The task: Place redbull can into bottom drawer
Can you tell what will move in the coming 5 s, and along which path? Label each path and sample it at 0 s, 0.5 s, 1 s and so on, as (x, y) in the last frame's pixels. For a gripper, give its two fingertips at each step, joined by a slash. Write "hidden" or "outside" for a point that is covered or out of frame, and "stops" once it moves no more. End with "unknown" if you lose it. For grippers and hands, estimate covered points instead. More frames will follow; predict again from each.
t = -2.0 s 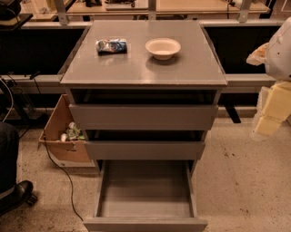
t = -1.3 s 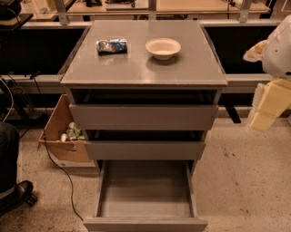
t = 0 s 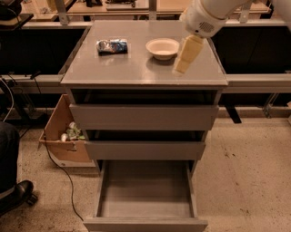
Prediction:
robot gripper with yellow fingers: (177, 74)/(181, 19) (154, 62)/(165, 16) (146, 62)/(157, 16) (129, 59)/(142, 19) (112, 56)/(127, 21) (107, 55)/(121, 23) (103, 54)/(117, 24) (100, 54)/(114, 26) (99, 54)/(113, 26) (98, 55)/(112, 28) (101, 58)/(114, 30)

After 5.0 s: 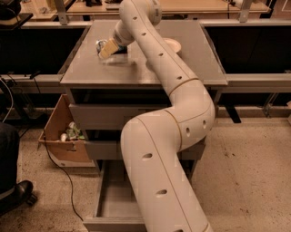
crumpled blue and silver Red Bull can: (111, 46) (111, 46) (108, 47) (107, 44) (111, 37) (111, 30) (110, 25) (109, 39) (110, 47) (111, 56) (111, 78)
robot gripper with yellow fingers: (101, 58)/(114, 30) (104, 60)/(116, 33) (107, 58)/(116, 36) (116, 53)/(120, 41) (122, 46)/(125, 34) (124, 39)/(127, 25) (126, 34)/(130, 18) (126, 47)/(129, 31) (126, 55)/(129, 39) (128, 64)/(131, 47) (130, 87)/(134, 68)

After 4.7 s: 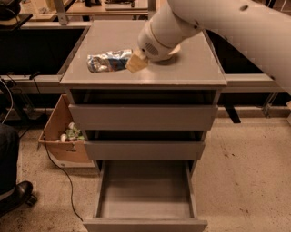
crumpled blue and silver Red Bull can: (111, 61) (111, 86) (110, 104) (107, 115) (108, 127) (109, 140) (108, 148) (116, 155) (126, 163) (133, 161) (143, 159)
robot gripper with yellow fingers: (129, 70)/(132, 51) (130, 95)/(134, 76) (129, 113)/(133, 94) (126, 123)/(131, 105) (126, 134)/(130, 118) (125, 147)/(129, 132) (124, 155)/(128, 140) (129, 162)/(133, 148) (139, 169)/(142, 156) (145, 167)/(148, 154) (154, 164)/(157, 152)

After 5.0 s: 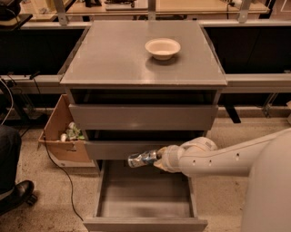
crumpled blue and silver Red Bull can: (143, 159) (152, 162) (155, 167) (155, 172) (155, 174) (156, 180) (158, 185) (159, 189) (159, 190) (158, 191) (157, 193)
robot gripper with yellow fingers: (154, 164)/(157, 152) (162, 168)/(166, 156) (165, 173)/(168, 161) (164, 178)/(168, 166) (164, 180)/(167, 169) (165, 185)/(168, 174) (166, 191)/(170, 180) (167, 195)/(170, 184) (166, 196)/(169, 185) (165, 197)/(169, 186) (164, 199)/(170, 186)

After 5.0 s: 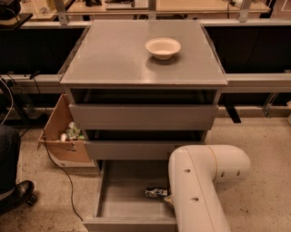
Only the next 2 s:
robot gripper with yellow fingers: (164, 199)/(170, 186) (163, 208)/(174, 179) (168, 212)/(182, 176) (176, 214)/(191, 174) (184, 215)/(201, 172)

